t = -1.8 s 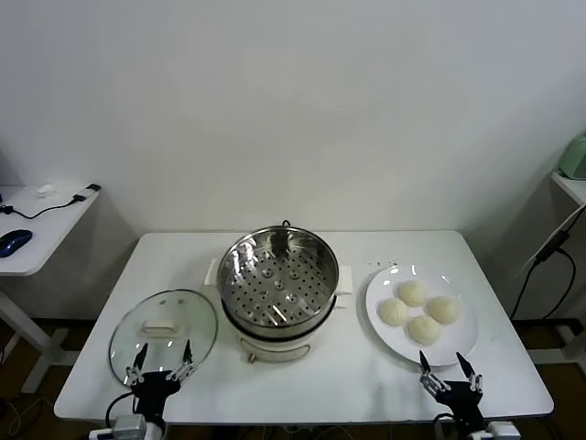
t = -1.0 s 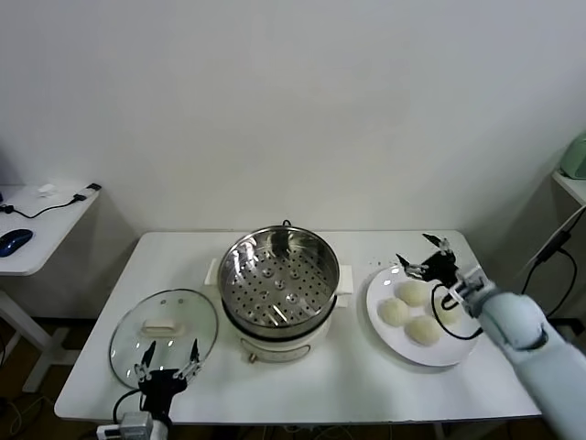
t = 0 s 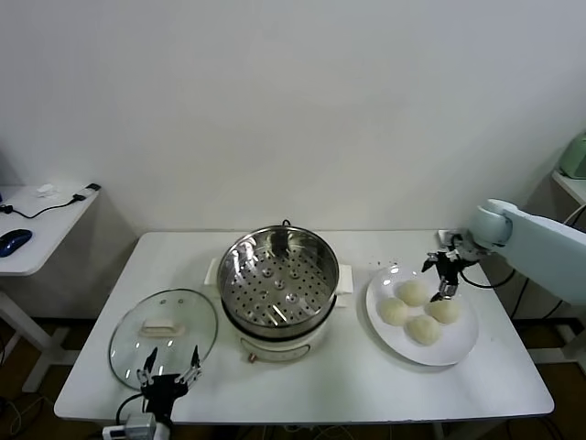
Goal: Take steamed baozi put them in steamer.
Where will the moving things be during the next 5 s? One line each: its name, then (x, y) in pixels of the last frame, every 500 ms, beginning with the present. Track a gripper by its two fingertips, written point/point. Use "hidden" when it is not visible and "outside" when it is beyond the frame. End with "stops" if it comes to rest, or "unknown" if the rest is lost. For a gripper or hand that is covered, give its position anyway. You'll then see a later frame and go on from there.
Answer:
white baozi: (413, 292) (413, 292) (411, 292) (381, 254) (334, 235) (291, 252) (282, 257) stops
robot's right gripper: (423, 274)/(430, 303) (416, 279)/(422, 307) (412, 280)/(416, 303) (386, 232)/(395, 256) (301, 231)/(324, 250) (277, 248)/(304, 257) (266, 252)/(296, 261) (279, 232)/(311, 246) (384, 236)/(405, 266) (409, 285)/(419, 317) (399, 295)/(404, 325)

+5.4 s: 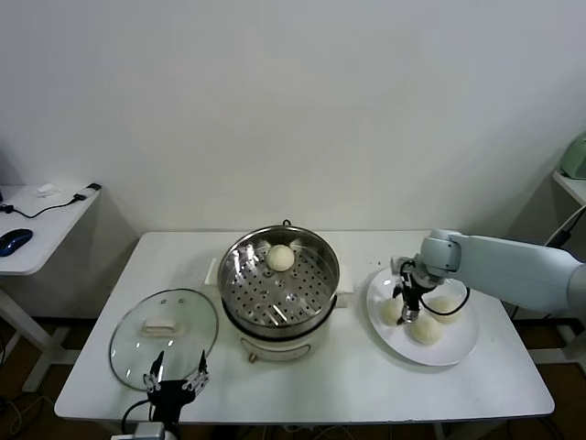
white baozi: (394, 312) (395, 302) (361, 253) (293, 246) (257, 268) (248, 281) stops
white baozi: (424, 330) (424, 330) (424, 330) (424, 330) (424, 330) (424, 330) (424, 330) (424, 330) (424, 330) (424, 329) (416, 311)
robot's right gripper: (396, 299)/(400, 324) (398, 286)/(401, 307) (360, 223)/(362, 246) (282, 240)/(284, 265) (256, 263)/(257, 286) (252, 263)/(255, 295) (328, 231)/(336, 263) (419, 275)/(429, 309) (430, 307)/(437, 340) (424, 313)/(429, 342) (420, 302)/(426, 325)

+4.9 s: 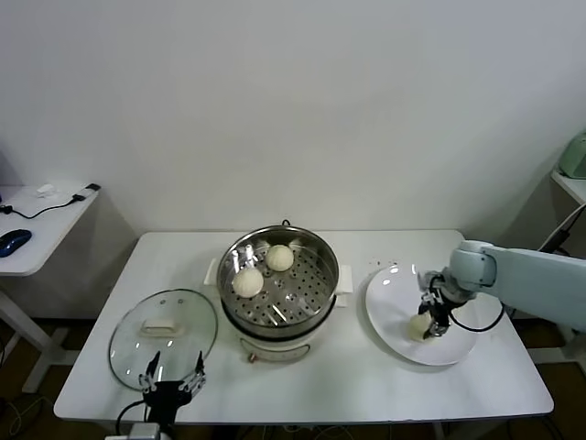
white baozi: (423, 326) (388, 247) (299, 266) (279, 300) (272, 311) stops
white baozi: hidden (443, 309) (443, 309) (443, 309) (443, 309) (443, 309) (443, 309) (443, 309) (442, 301) (440, 292) (376, 243)
robot's right gripper: (422, 312)/(427, 335) (372, 232)/(383, 253) (285, 265)/(309, 278) (263, 304)/(290, 309) (255, 303)/(292, 309) (320, 238)/(353, 259) (427, 247)/(444, 278) (449, 283)/(458, 313) (445, 296)/(451, 324) (440, 281)/(446, 305) (366, 224)/(371, 250)

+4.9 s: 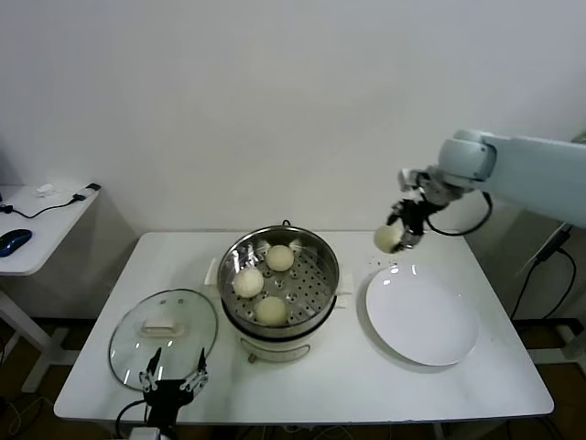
white baozi: (388, 238) (329, 260) (314, 277) (312, 281) stops
robot's left gripper: (161, 349)/(202, 348) (161, 345)/(202, 345) (161, 346)/(203, 345) (160, 346)/(201, 345) (156, 341)/(199, 338) (146, 325)/(189, 323) (141, 318)/(185, 319) (127, 317)/(173, 321) (129, 322)/(161, 335) (141, 322)/(157, 339) (149, 308)/(159, 326)
robot's right gripper: (385, 228)/(390, 253) (324, 247)/(329, 274) (318, 268)/(322, 294) (310, 266)/(314, 299) (305, 220)/(302, 253) (365, 165)/(343, 191) (423, 195)/(391, 210) (445, 285)/(412, 290) (443, 321)/(408, 322) (445, 331)/(409, 331) (442, 336)/(407, 335)

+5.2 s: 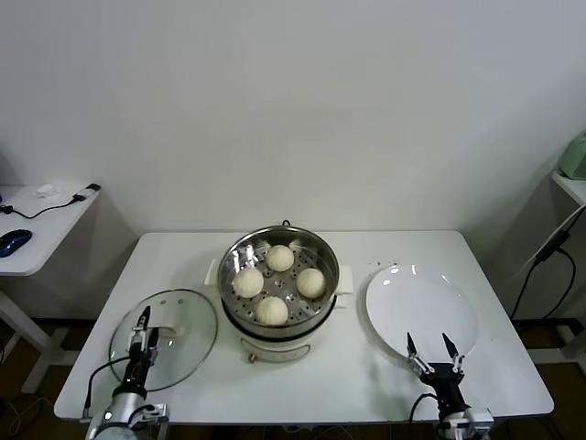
glass lid with white handle: (163, 339) (162, 339) (151, 331) (144, 304) (180, 279) (238, 276) (283, 275) stops
robot's left gripper: (149, 307)/(158, 325) (151, 312)/(155, 321) (147, 311)/(148, 313) (116, 278)/(117, 280) (163, 248)/(165, 250) (234, 244)/(236, 246) (271, 243)/(272, 246) (272, 246)/(273, 248) (270, 248)/(270, 250) (266, 246)/(271, 263) (213, 242)/(244, 265)
robot's right gripper: (441, 337)/(406, 336) (440, 334)/(405, 335) (440, 331)/(404, 331) (443, 329)/(406, 330) (442, 327)/(405, 329) (443, 334)/(407, 335) (452, 335)/(415, 335) (456, 336)/(419, 335) (455, 338)/(417, 337) (450, 335)/(413, 335) (449, 330)/(411, 329)

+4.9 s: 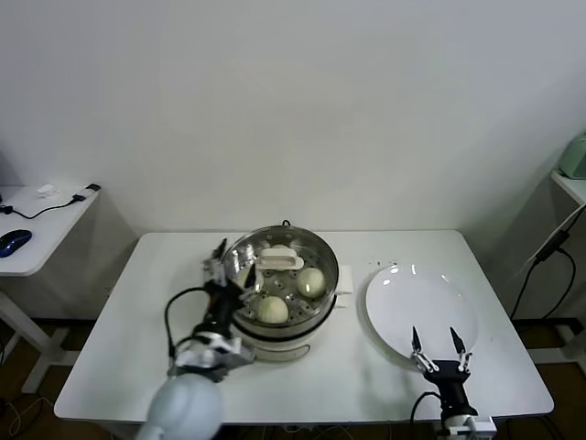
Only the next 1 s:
robot's left gripper: (235, 239)/(261, 265) (155, 274)/(195, 286) (133, 305)/(172, 308)

